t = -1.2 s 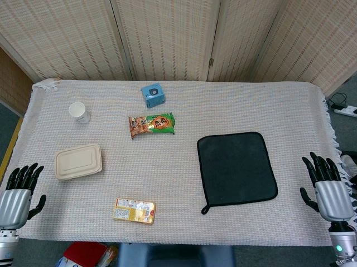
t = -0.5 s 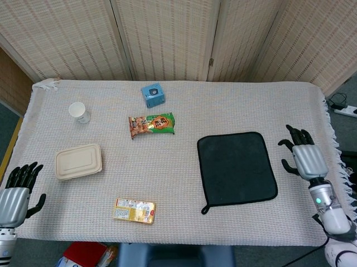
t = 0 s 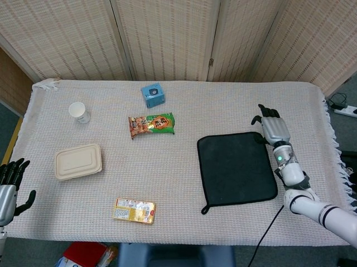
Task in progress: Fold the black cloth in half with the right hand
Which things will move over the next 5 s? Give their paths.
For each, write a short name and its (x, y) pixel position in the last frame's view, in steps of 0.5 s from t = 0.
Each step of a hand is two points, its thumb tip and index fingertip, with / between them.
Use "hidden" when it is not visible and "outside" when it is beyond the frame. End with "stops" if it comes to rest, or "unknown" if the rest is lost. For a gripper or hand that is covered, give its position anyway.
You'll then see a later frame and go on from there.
black and yellow cloth: (236, 169) (236, 169) (236, 169) (236, 169) (236, 169) (236, 169) (238, 177) (239, 182) stops
left robot hand: (34, 191)/(29, 162) (27, 190)/(20, 160) (28, 189)/(21, 159) (27, 189)/(20, 159) (27, 189)/(21, 159) (28, 189)/(22, 160) (34, 191)/(30, 162) (35, 192)/(32, 164) (33, 193)/(29, 164) (33, 193)/(29, 164) (31, 193)/(26, 164)
right robot hand: (255, 136)/(252, 123) (239, 135)/(235, 128) (235, 135)/(233, 132) (233, 136)/(231, 133) (233, 137)/(231, 134) (233, 137)/(231, 135) (247, 160)/(244, 157) (248, 181)/(245, 179) (245, 192)/(243, 188) (249, 196)/(245, 189) (247, 202)/(236, 185)

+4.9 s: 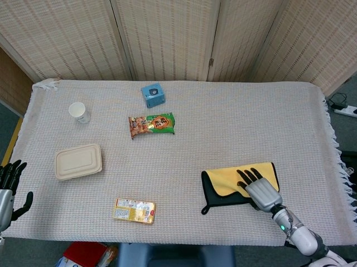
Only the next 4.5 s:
left robot hand: (31, 193)/(26, 164) (30, 194)/(25, 164) (27, 195)/(21, 165) (26, 195)/(20, 165) (26, 195)/(19, 165) (26, 195)/(20, 165) (25, 195)/(19, 165) (24, 195)/(17, 165) (27, 195)/(22, 166) (39, 197)/(38, 169)
right robot hand: (250, 201)/(238, 184) (237, 202)/(226, 189) (230, 199)/(220, 187) (228, 200)/(219, 189) (226, 200)/(218, 188) (225, 203)/(216, 189) (218, 205)/(212, 196) (219, 207)/(213, 196) (238, 204)/(225, 180) (289, 191)/(289, 161)

